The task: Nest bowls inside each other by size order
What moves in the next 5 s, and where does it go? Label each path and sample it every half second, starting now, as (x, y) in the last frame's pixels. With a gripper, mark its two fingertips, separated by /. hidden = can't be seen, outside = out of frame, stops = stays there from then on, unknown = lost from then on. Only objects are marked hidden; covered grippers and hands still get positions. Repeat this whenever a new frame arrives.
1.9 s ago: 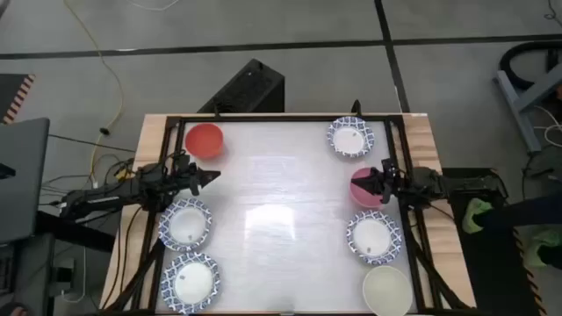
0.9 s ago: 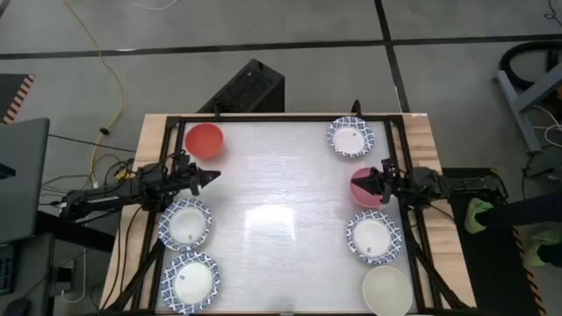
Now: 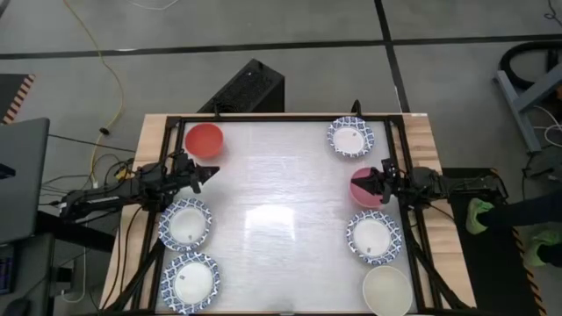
robot's left gripper: (219, 169)/(219, 169) (219, 169)/(219, 169) (218, 166)/(218, 166) (218, 165)/(218, 165) (217, 162)/(217, 162) (215, 159)/(215, 159) (208, 152)/(208, 152) (186, 129)/(186, 130) (207, 131)/(208, 132) (194, 164)/(195, 165) (202, 181)/(202, 184)
robot's right gripper: (351, 182)/(351, 181) (351, 182)/(351, 181) (351, 182)/(351, 181) (351, 182)/(351, 181) (351, 182)/(351, 181) (351, 179)/(351, 178) (361, 168)/(360, 168) (383, 142)/(382, 136) (364, 139)/(368, 129) (343, 150)/(348, 141) (342, 151)/(347, 142)

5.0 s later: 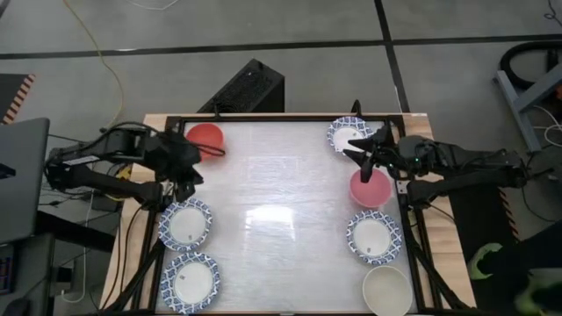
blue patterned paper plate: (374, 237) (374, 237) (374, 237) (374, 237) (374, 237) (374, 237) (374, 237) (374, 237) (374, 237) (361, 235) (340, 233)
robot's left gripper: (203, 180)/(203, 182) (191, 193)/(192, 197) (190, 200)/(191, 205) (195, 198)/(196, 203) stops
robot's right gripper: (342, 151)/(347, 142) (334, 158)/(340, 150) (326, 170)/(331, 161) (337, 204)/(338, 193) (346, 217)/(342, 206) (355, 221)/(348, 212) (356, 223)/(349, 213) (358, 224)/(351, 215) (357, 225)/(351, 216) (355, 222)/(353, 219) (346, 218)/(346, 218)

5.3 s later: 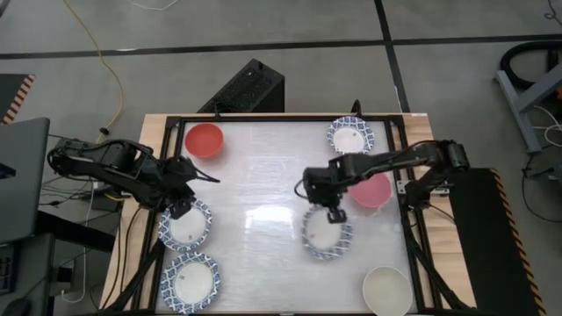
blue patterned paper plate: (328, 231) (282, 208) (268, 199) (292, 213) (313, 227) (335, 241) (339, 243) (340, 241) (346, 241) (359, 240) (365, 240)
robot's left gripper: (195, 194)/(196, 199) (201, 180)/(203, 184) (196, 177)/(200, 183) (187, 181)/(192, 187) (193, 182)/(197, 187) (196, 183)/(199, 190) (197, 184)/(200, 190) (197, 184)/(199, 191) (201, 190)/(203, 196) stops
robot's right gripper: (322, 207)/(322, 207) (289, 184)/(289, 184) (280, 178)/(280, 178) (307, 193)/(307, 193) (339, 214)/(339, 214) (339, 218)/(339, 218) (334, 210)/(334, 210) (338, 215)/(338, 215) (343, 214)/(343, 214) (357, 215)/(357, 215) (366, 215)/(366, 214)

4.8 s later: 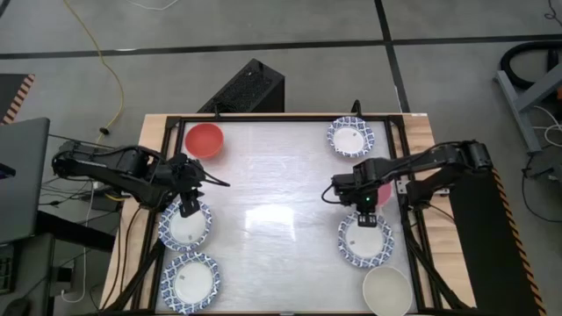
blue patterned paper plate: (185, 225) (185, 225) (185, 225) (185, 225) (185, 225) (185, 228) (194, 229) (238, 203) (267, 177) (279, 164) (284, 160)
robot's left gripper: (202, 187)/(204, 194) (200, 185)/(203, 195) (193, 176)/(197, 189) (195, 191)/(196, 203) (199, 194)/(199, 206) (199, 202)/(199, 214) (201, 209)/(201, 210) (235, 182)/(235, 182) (261, 155)/(261, 155) (264, 147)/(264, 147) (269, 145)/(269, 145)
robot's right gripper: (364, 214)/(364, 214) (365, 216)/(365, 212) (362, 211)/(363, 204) (361, 205)/(363, 200) (359, 205)/(360, 199) (358, 205)/(360, 199) (357, 203)/(359, 197) (340, 187)/(344, 184) (314, 174)/(317, 171) (303, 167)/(307, 164) (304, 163)/(307, 161)

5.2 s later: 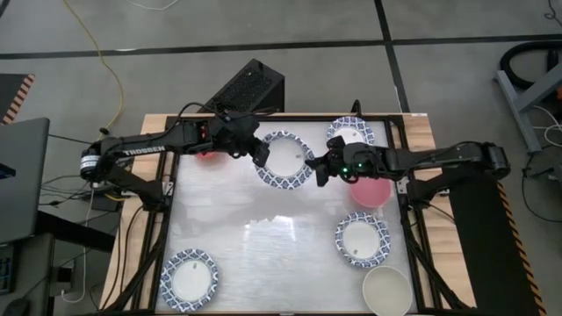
blue patterned paper plate: (285, 160) (308, 179) (332, 198) (355, 218) (358, 225) (362, 232) (365, 236) (364, 238) (362, 240) stops
robot's left gripper: (270, 145)/(270, 145) (269, 152)/(273, 159) (258, 143)/(263, 154) (252, 146)/(258, 157) stops
robot's right gripper: (305, 162)/(306, 162) (310, 164)/(310, 164) (342, 184)/(342, 184) (375, 213)/(375, 213) (388, 228)/(388, 228) (382, 228)/(382, 228) (385, 231)/(385, 231) (384, 235)/(387, 234) (381, 237)/(387, 235) stops

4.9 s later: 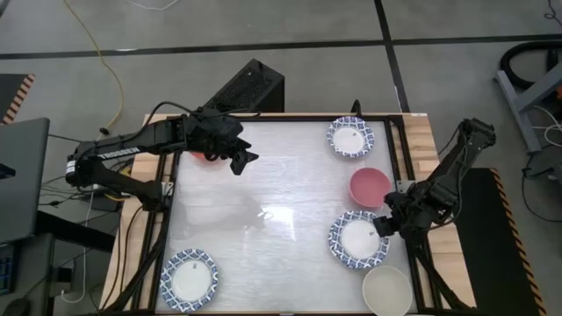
blue patterned paper plate: (350, 137) (350, 137) (350, 137) (350, 137) (350, 137) (350, 137) (350, 137) (350, 137) (350, 137) (349, 134) (343, 124)
robot's right gripper: (377, 234)/(385, 232) (381, 232)/(390, 231) (357, 208)/(364, 209) (352, 166)/(358, 167) (375, 144)/(385, 146) (374, 134)/(385, 137) (372, 143)/(384, 148) (361, 146)/(370, 154) (355, 149)/(363, 156) (357, 152)/(358, 153) (353, 136)/(353, 136)

